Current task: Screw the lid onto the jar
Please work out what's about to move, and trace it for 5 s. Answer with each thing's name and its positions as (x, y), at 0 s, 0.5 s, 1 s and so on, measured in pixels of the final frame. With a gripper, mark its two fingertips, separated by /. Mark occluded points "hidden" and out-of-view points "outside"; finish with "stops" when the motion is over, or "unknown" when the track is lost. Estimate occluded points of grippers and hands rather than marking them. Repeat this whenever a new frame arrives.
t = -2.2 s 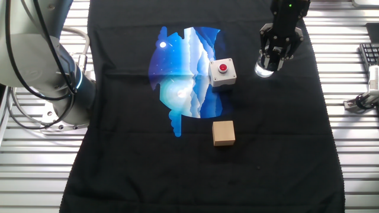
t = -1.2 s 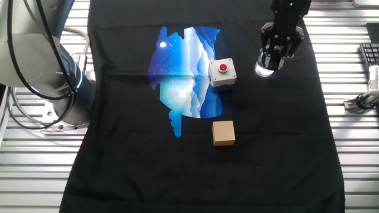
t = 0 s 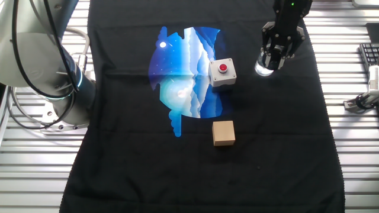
black two-finger gripper: (266, 66)/(280, 69) (266, 66)/(280, 68) (265, 65)/(281, 69) (264, 65)/(282, 68) (264, 65)/(283, 68) (263, 64)/(284, 68) (259, 63)/(288, 67) (257, 63)/(289, 68) (256, 65)/(289, 69) (256, 66)/(287, 71) (256, 67)/(285, 72)

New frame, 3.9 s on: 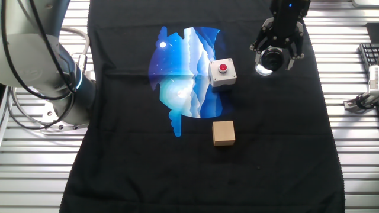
black two-finger gripper: (256, 64)/(289, 69) (256, 66)/(287, 70) (256, 67)/(285, 71) (256, 68)/(284, 72) (256, 69)/(282, 74) (257, 72)/(283, 77) (258, 77)/(285, 82) (260, 82)/(285, 86) (258, 89)/(279, 92) (256, 95)/(271, 98) (266, 99)/(269, 99)

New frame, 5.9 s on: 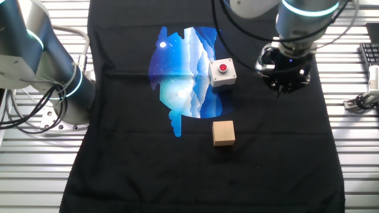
black two-finger gripper: (277, 96)/(279, 97) (280, 95)/(282, 95) (282, 92)/(284, 93) (282, 90)/(285, 91) (282, 88)/(285, 89) (280, 86)/(282, 86) (277, 84)/(280, 84) (276, 82)/(278, 83) (275, 81)/(277, 81) stops

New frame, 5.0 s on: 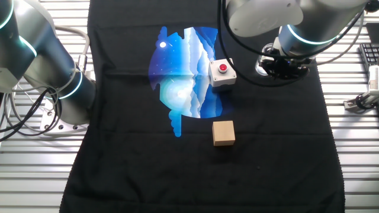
black two-finger gripper: (274, 78)/(276, 79) (273, 78)/(275, 78) (272, 76)/(275, 76) (274, 72)/(281, 73) (273, 69)/(284, 71) (269, 67)/(285, 70) (264, 66)/(284, 70) (262, 65)/(283, 69) (260, 65)/(282, 68) (262, 62)/(283, 65) (263, 61)/(284, 64)

